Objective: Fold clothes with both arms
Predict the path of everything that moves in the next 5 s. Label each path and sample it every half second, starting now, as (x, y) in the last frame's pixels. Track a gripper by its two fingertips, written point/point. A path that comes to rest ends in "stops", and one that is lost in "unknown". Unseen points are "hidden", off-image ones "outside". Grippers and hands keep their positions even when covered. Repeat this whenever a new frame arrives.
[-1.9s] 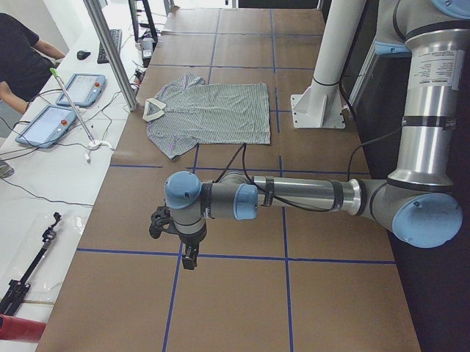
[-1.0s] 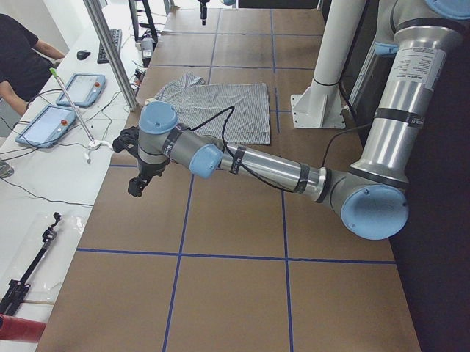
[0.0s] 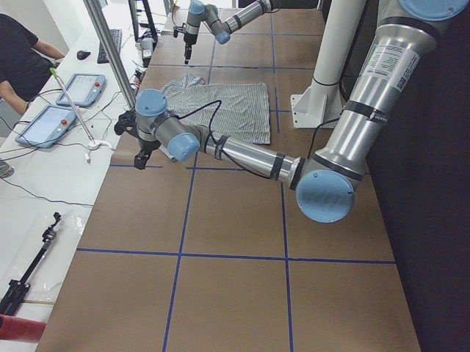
robot's left gripper: (143, 167)/(155, 149) (142, 165)/(155, 147) (142, 164)/(155, 146) (143, 164)/(155, 146) (143, 163)/(155, 145) (142, 162)/(155, 144) (142, 160)/(155, 142) (142, 158)/(154, 140) (141, 148)/(151, 131) (160, 149)/(162, 132) (164, 159)/(163, 145)
robot's right gripper: (186, 65)/(186, 58) (188, 74)/(187, 67) (190, 77)/(189, 69) (190, 78)/(189, 71) (189, 75)/(189, 75) (189, 75)/(189, 75) (179, 86)/(179, 86) (178, 94)/(178, 92) (180, 96)/(180, 88) (188, 80)/(190, 73) (191, 69)/(194, 62)

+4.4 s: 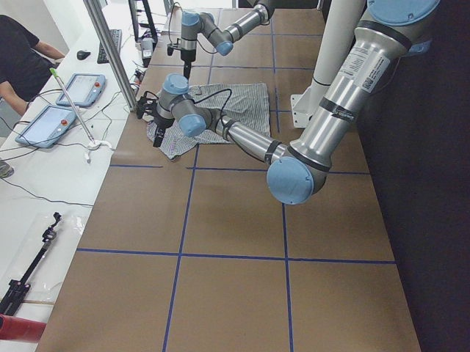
robot's left gripper: (156, 147)/(160, 130) (163, 157)/(163, 142) (167, 162)/(167, 148) (170, 163)/(170, 150) (170, 161)/(170, 153) (171, 154)/(171, 154) (171, 125)/(171, 125) (167, 111)/(167, 111) (170, 115)/(170, 110) (174, 120)/(173, 106) (192, 132)/(193, 117)
robot's right gripper: (186, 85)/(188, 78) (190, 71)/(193, 64) (191, 68)/(194, 60) (191, 68)/(194, 61) (191, 68)/(194, 61) (191, 68)/(194, 61) (191, 68)/(194, 61) (194, 67)/(196, 60) (196, 66)/(198, 59) (201, 66)/(203, 59) (224, 73)/(227, 66)

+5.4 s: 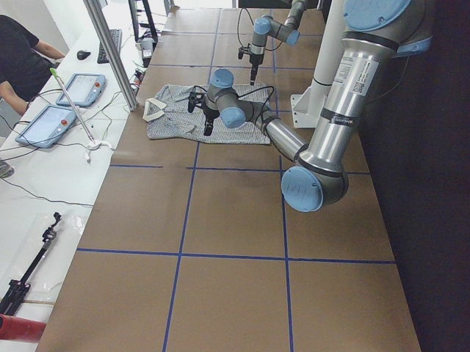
robot's left gripper: (205, 135)/(207, 119) (206, 131)/(207, 115) (206, 130)/(207, 114) (206, 130)/(207, 113) (207, 130)/(207, 113) (234, 134)/(231, 118) (265, 142)/(258, 129) (266, 143)/(259, 131) (267, 146)/(259, 135) (266, 145)/(260, 136) (263, 142)/(262, 139)
robot's right gripper: (251, 86)/(252, 78) (260, 89)/(262, 81) (261, 89)/(262, 81) (261, 88)/(262, 85) (262, 86)/(262, 86) (262, 83)/(262, 83) stops

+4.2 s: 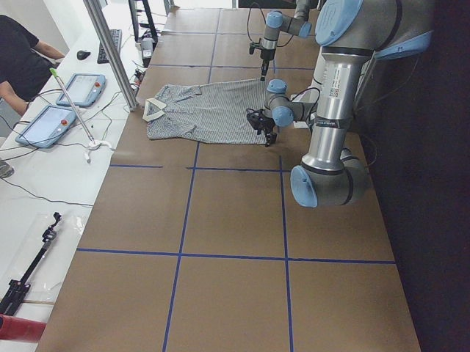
striped polo shirt: (209, 112) (209, 112) (209, 112) (209, 112) (209, 112) (209, 112) (209, 112) (209, 112) (209, 112) (214, 111) (223, 111)
robot's left gripper: (267, 147)/(259, 135) (264, 143)/(261, 138) (264, 142)/(262, 139) (266, 144)/(262, 138) (267, 145)/(262, 139) (268, 146)/(264, 140) (267, 145)/(265, 142) (267, 143)/(267, 143) (269, 139)/(269, 139) (271, 136)/(271, 136) (291, 121)/(291, 121)
robot's right gripper: (262, 81)/(262, 81) (261, 81)/(262, 81) (261, 81)/(261, 81) (261, 81)/(261, 81) (261, 81)/(261, 81) (260, 80)/(260, 80) (260, 80)/(260, 80) (260, 80)/(260, 80) (260, 80)/(260, 80) (263, 77)/(263, 76) (277, 65)/(277, 65)

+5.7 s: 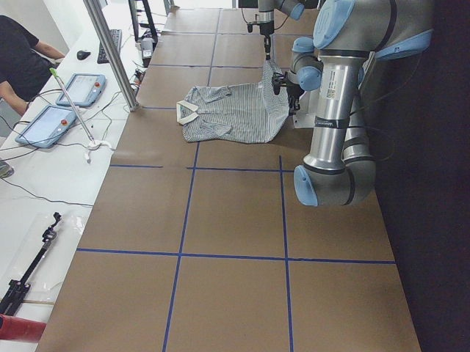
striped polo shirt: (236, 111) (226, 111) (217, 112) (216, 114) stops
robot's left gripper: (288, 115)/(288, 115) (250, 123)/(250, 123) (226, 130)/(226, 130) (204, 136)/(204, 136) (197, 145)/(197, 145) (196, 142)/(196, 142) (189, 142)/(189, 141) (188, 139)/(188, 139) (188, 137)/(188, 134) (189, 139)/(188, 128) (190, 136)/(189, 122)
robot's right gripper: (266, 60)/(266, 60) (238, 68)/(238, 68) (213, 69)/(213, 68) (201, 78)/(201, 78) (195, 80)/(195, 80) (190, 80)/(190, 80) (190, 82)/(190, 81) (190, 82)/(190, 82) (190, 83)/(190, 82) (194, 81)/(196, 77) (215, 80)/(219, 73)

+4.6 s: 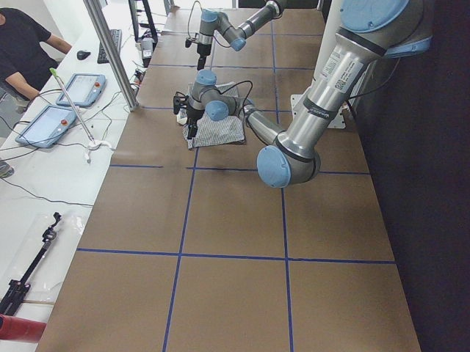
striped polo shirt: (213, 114) (213, 114) (213, 114) (213, 114) (213, 114) (214, 113) (221, 108) (241, 98) (245, 96) stops
robot's left gripper: (189, 139)/(188, 126) (191, 134)/(190, 120) (193, 131)/(192, 116) (194, 129)/(193, 115) (195, 127)/(194, 113) (195, 126)/(194, 112) (196, 125)/(195, 111) (198, 124)/(197, 109) (203, 120)/(201, 106) (238, 119)/(233, 105) (266, 124)/(258, 113)
robot's right gripper: (199, 78)/(201, 73) (220, 84)/(224, 77) (228, 89)/(231, 82) (229, 89)/(233, 81) (231, 89)/(233, 84) (233, 87)/(233, 86) (245, 79)/(245, 79) (274, 75)/(274, 75) (282, 72)/(282, 67) (267, 68)/(269, 60) (254, 62)/(256, 56)

